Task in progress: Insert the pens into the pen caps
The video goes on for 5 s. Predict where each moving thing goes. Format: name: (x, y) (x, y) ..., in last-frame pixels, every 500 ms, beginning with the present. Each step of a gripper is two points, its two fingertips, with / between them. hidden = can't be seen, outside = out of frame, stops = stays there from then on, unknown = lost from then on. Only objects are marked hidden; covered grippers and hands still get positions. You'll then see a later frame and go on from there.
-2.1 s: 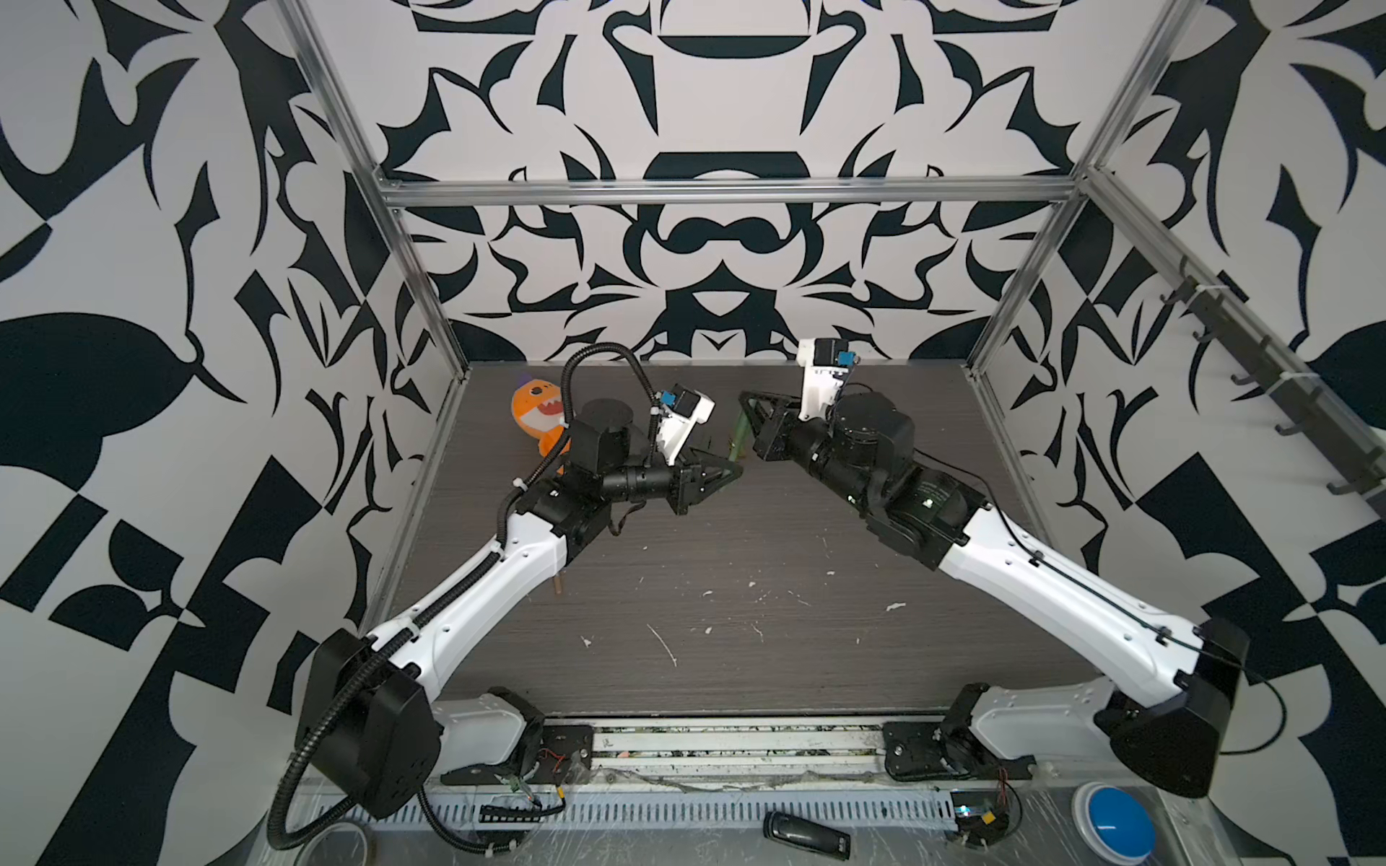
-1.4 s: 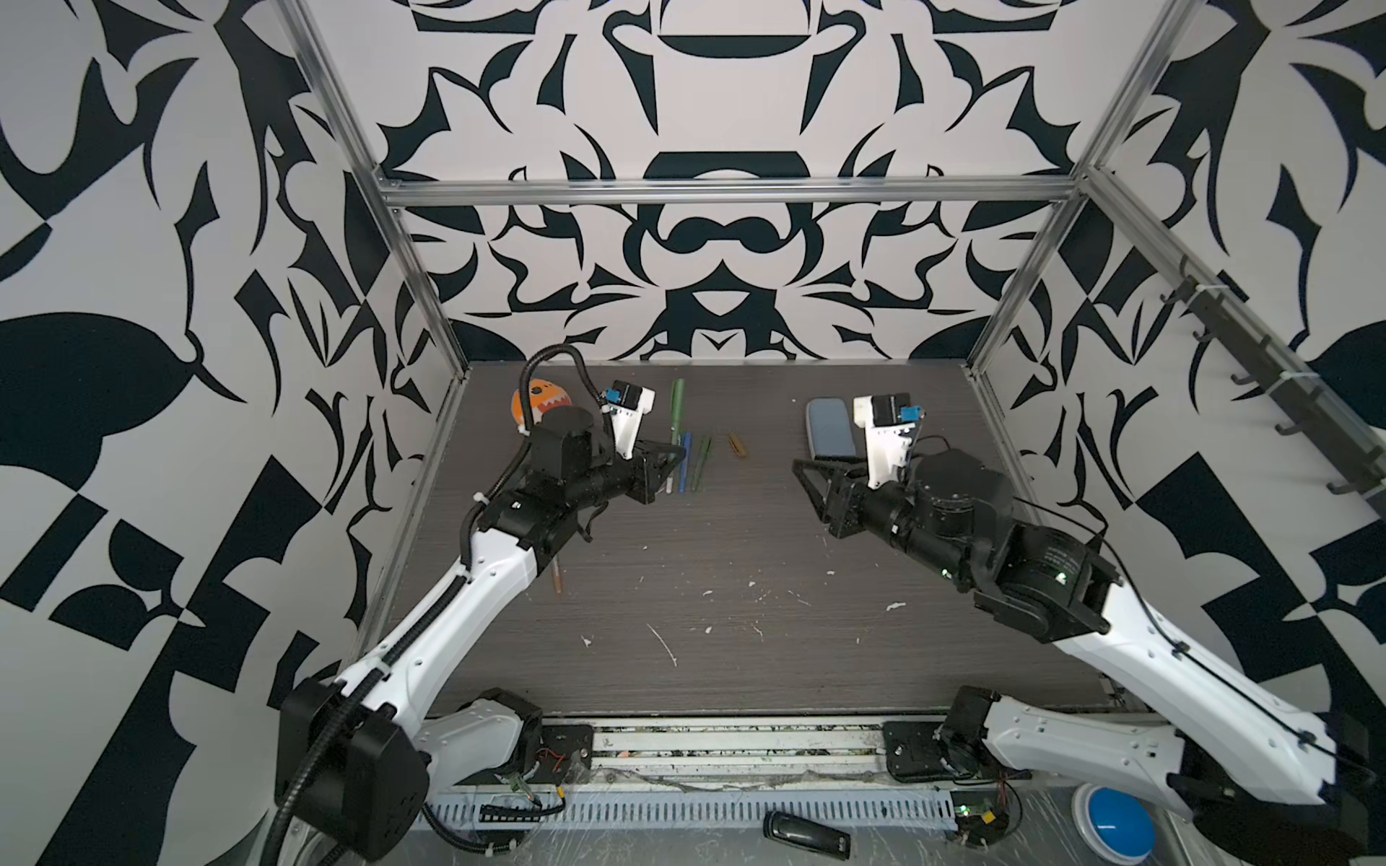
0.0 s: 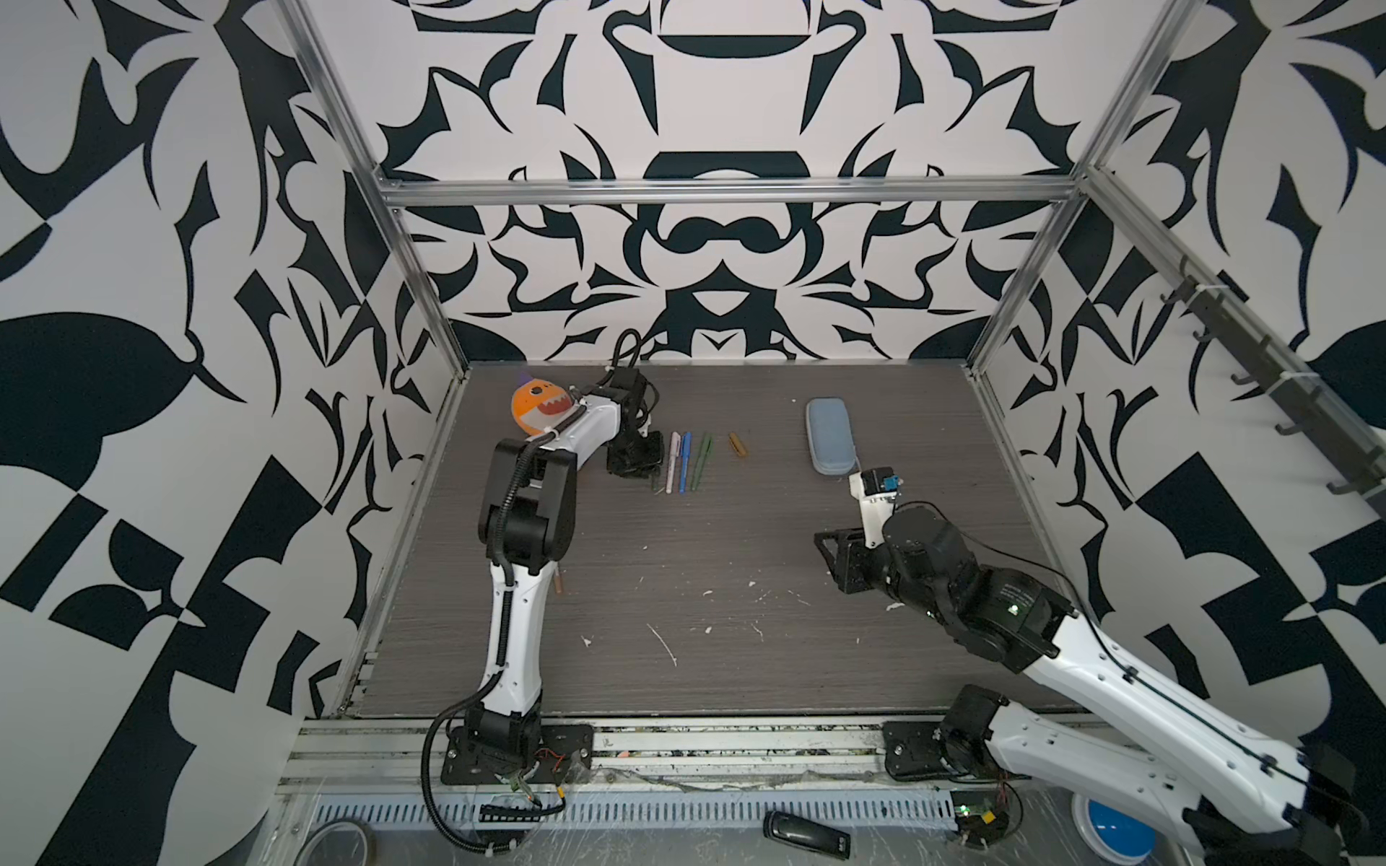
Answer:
tan pen: (557, 569) (557, 569) (557, 569) (557, 569) (557, 569) (568, 555) (647, 499) (722, 471) (738, 471) (735, 474) (745, 461)
left gripper: (652, 463)/(663, 463) (632, 473)/(643, 472) (582, 522)/(594, 518) (557, 565)/(573, 561) (552, 558)/(568, 553) (563, 547)/(574, 544) (648, 493)/(651, 498) (726, 466)/(726, 473) (744, 465)/(744, 472) (743, 465)/(743, 472) (748, 478)/(748, 485)
right gripper: (814, 535)/(816, 543) (810, 539)/(812, 547) (801, 543)/(803, 552) (798, 548)/(800, 556) (799, 554)/(801, 562) (799, 554)/(801, 563) (789, 535)/(791, 544) (768, 487)/(770, 496) (750, 460)/(753, 467) (736, 448)/(738, 454) (743, 435)/(745, 443)

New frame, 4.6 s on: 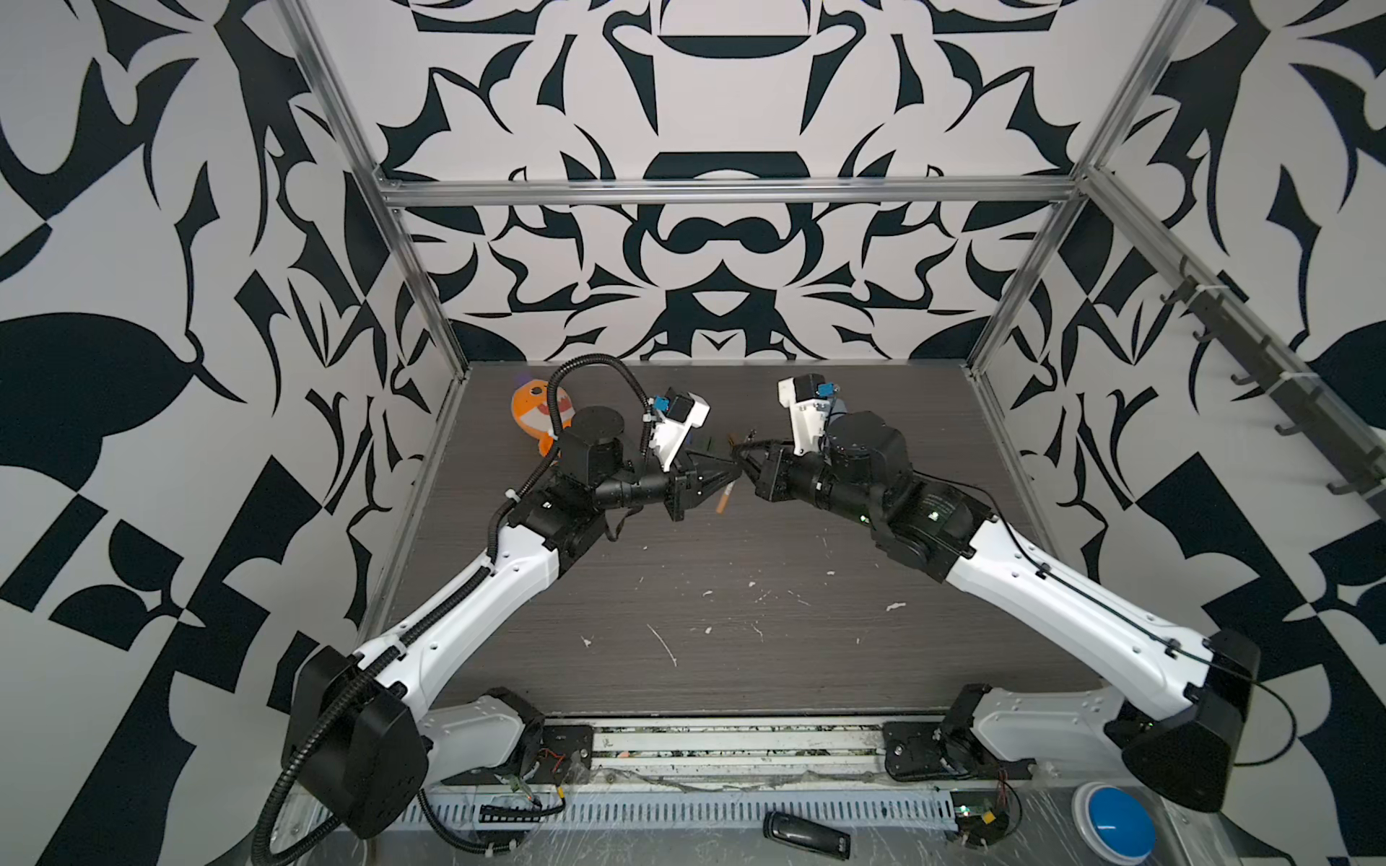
tan pen: (734, 474) (747, 460) (747, 445) (696, 412) (669, 398) (676, 404) (680, 405) (682, 405) (694, 410) (709, 419) (711, 421)
left gripper: (743, 465)/(743, 472) (749, 480)/(749, 487) (749, 478)/(749, 484) (704, 447)/(704, 453) (680, 433)/(680, 439) (687, 437)/(687, 443) (690, 438)/(690, 445) (691, 439)/(691, 446) (702, 444)/(702, 450) (716, 451)/(716, 458) (718, 453)/(718, 460)
right gripper: (734, 446)/(736, 452) (744, 433)/(746, 441) (743, 433)/(745, 442) (757, 419)/(759, 428) (734, 444)/(738, 455) (723, 442)/(731, 453) (727, 446)/(736, 456) (734, 450)/(743, 461) (737, 515)/(746, 526) (742, 556)/(752, 567) (745, 559)/(755, 569)

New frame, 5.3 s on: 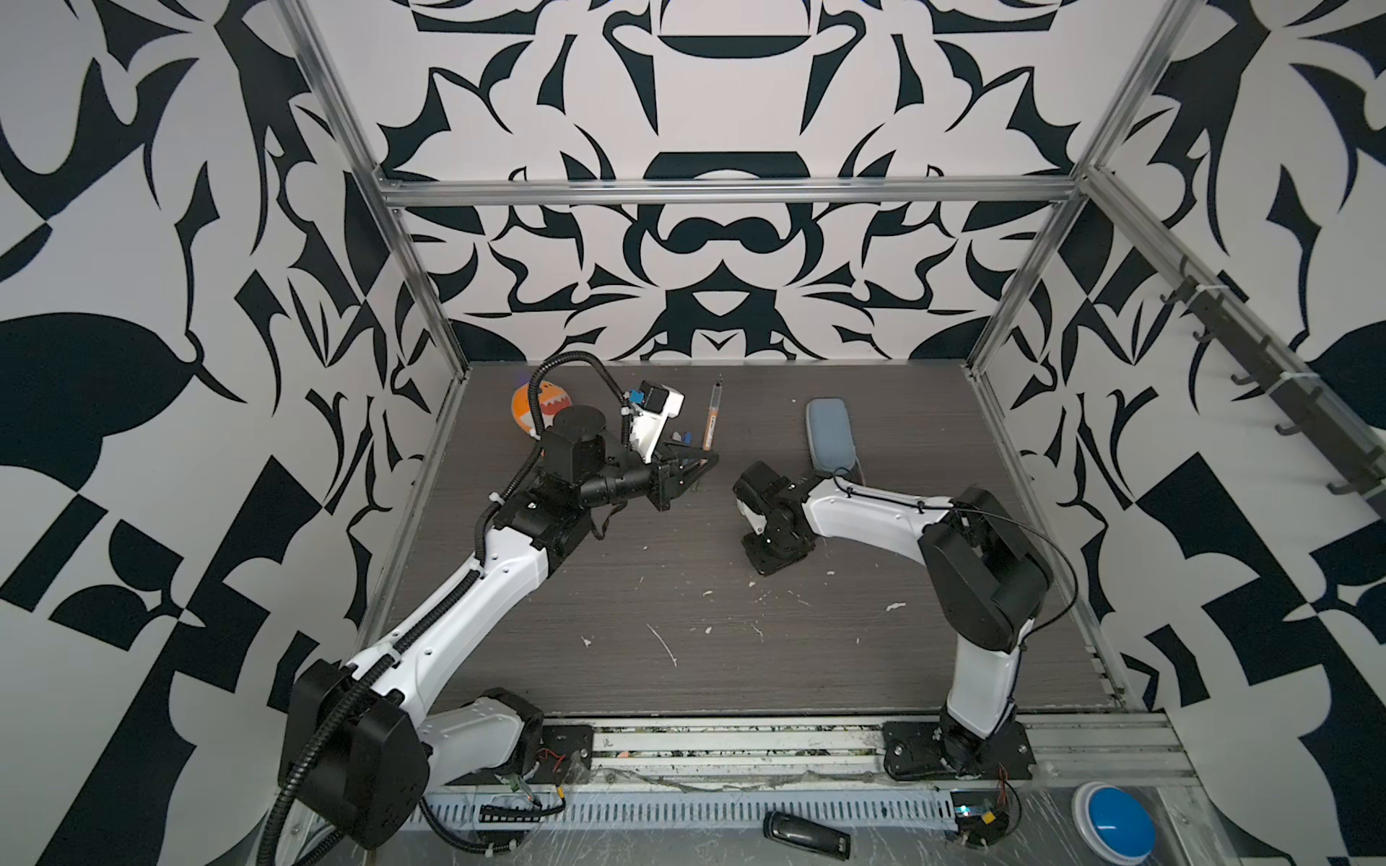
right gripper: (747, 559)/(758, 569) (751, 543)/(761, 553) (758, 539)/(768, 550) (764, 530)/(776, 540) (758, 513)/(773, 522) (749, 510)/(764, 519) (739, 521)/(754, 530) (740, 520)/(755, 529) (745, 516)/(761, 525) stops

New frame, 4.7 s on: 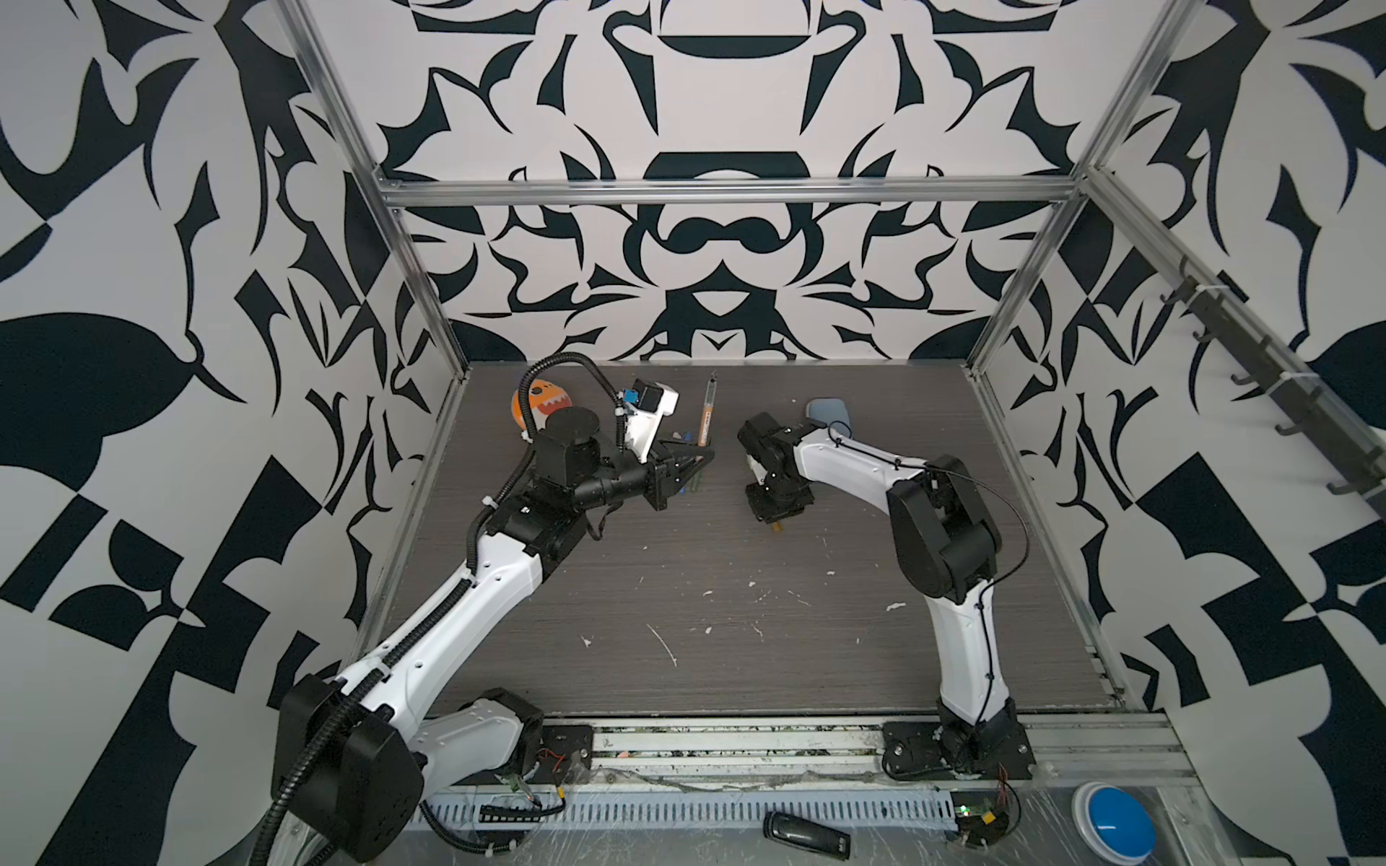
tan pen: (706, 416) (707, 417) (708, 418) (708, 418) (708, 418) (708, 418) (708, 418) (716, 425) (726, 432) stops
orange-brown pen cap: (773, 517) (769, 520) (771, 522) (771, 523) (772, 523) (774, 519) hidden hidden (789, 393) (763, 363) (752, 365)
left gripper: (713, 448)/(713, 455) (714, 449)/(714, 456) (715, 450)/(715, 457) (715, 450)/(715, 457) (715, 450)/(715, 457) (715, 450)/(715, 457) (715, 450)/(715, 457) (723, 457)/(723, 464) (731, 465)/(731, 471) stops
right gripper: (754, 511)/(769, 520) (752, 507)/(767, 516) (754, 509)/(769, 517) (755, 507)/(770, 516) (758, 509)/(772, 518) (761, 512)/(772, 520) (762, 503)/(769, 511) (780, 446)/(784, 453) (782, 388)/(784, 394) (754, 357)/(756, 364) (745, 360)/(747, 366)

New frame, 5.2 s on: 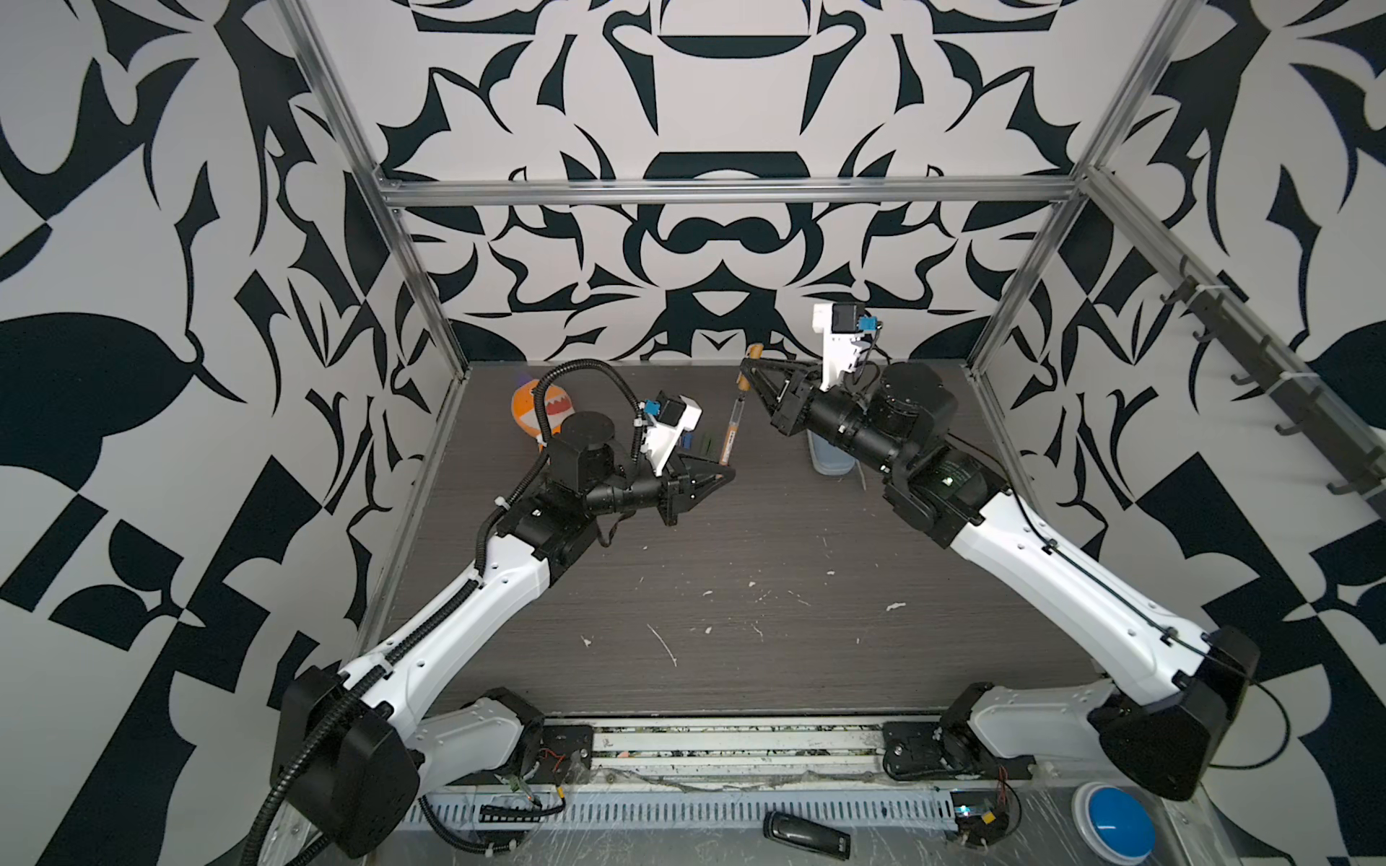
orange-brown pen cap: (747, 368) (754, 364) (748, 376) (739, 395) (731, 413) (724, 406) (725, 403) (725, 406) (727, 411) (737, 398) (755, 383)
right gripper: (741, 362)/(743, 368) (747, 359)/(749, 366) (742, 371)/(744, 378) (734, 389)/(736, 396) (726, 407)/(729, 413) (718, 428)/(720, 434) (730, 423)/(732, 430) (719, 383)/(721, 389) (719, 382)/(721, 389) (732, 366)/(734, 373) (752, 350)/(754, 357)

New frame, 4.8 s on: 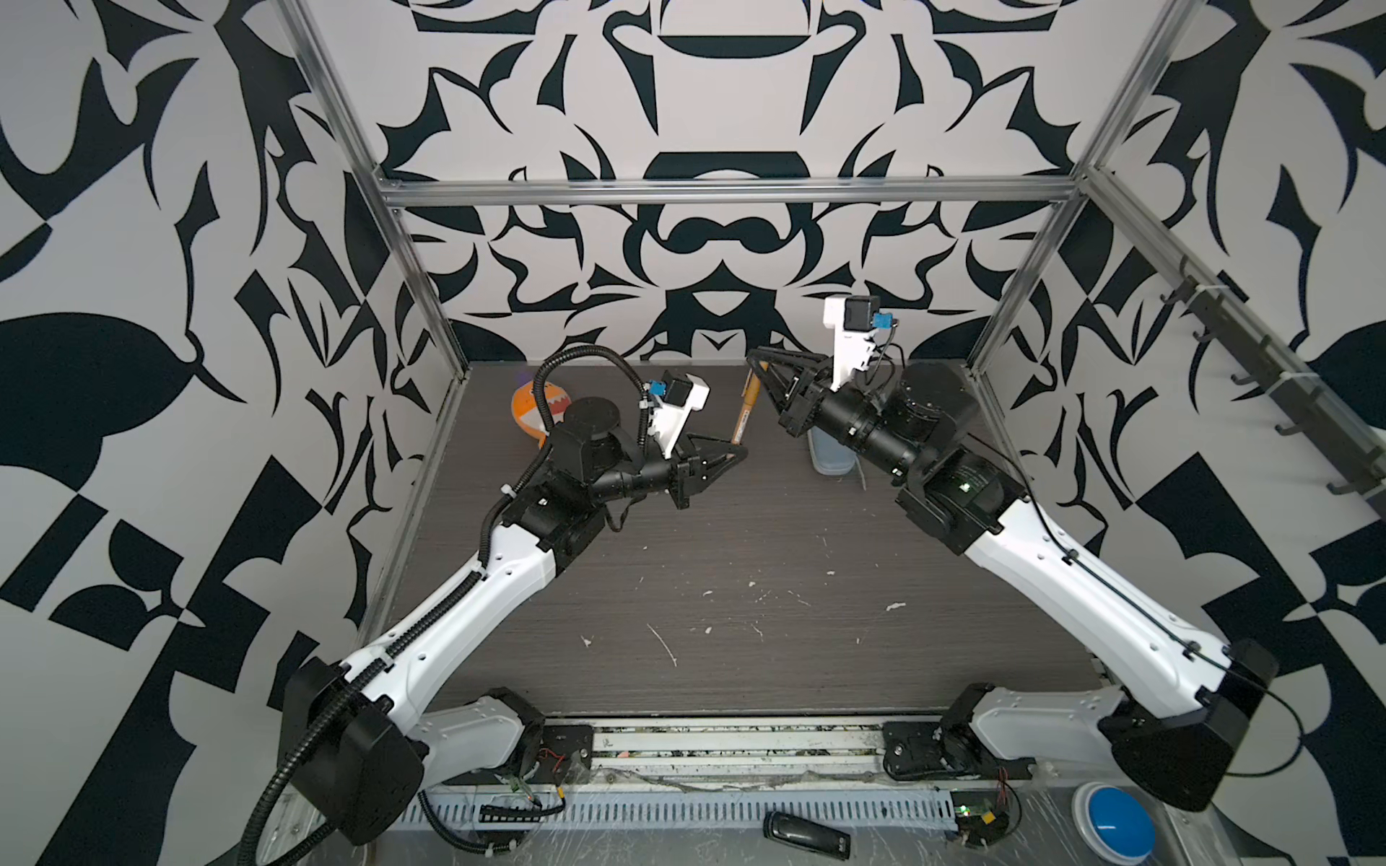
tan pen: (743, 414) (753, 409) (737, 423) (723, 437) (727, 449) (732, 464) (735, 475) stops
orange-brown pen cap: (751, 385) (761, 381) (744, 393) (730, 406) (732, 424) (735, 442) (739, 455) stops
left gripper: (747, 448)/(747, 455) (755, 442)/(755, 448) (742, 457)/(742, 463) (730, 468)/(730, 475) (728, 478)/(732, 480) (730, 485)/(737, 485) (732, 482)/(741, 482) (727, 447)/(748, 447) (649, 501)/(672, 498) (598, 513)/(624, 511) (582, 506)/(608, 505)
right gripper: (747, 351)/(749, 357) (759, 349)/(761, 356) (749, 375)/(752, 382) (793, 437)/(797, 445) (848, 504)/(853, 513) (864, 532)/(868, 540) (862, 534)/(866, 543) (853, 514)/(872, 520) (855, 498)/(878, 504) (884, 480)/(908, 486) (881, 499)/(904, 506)

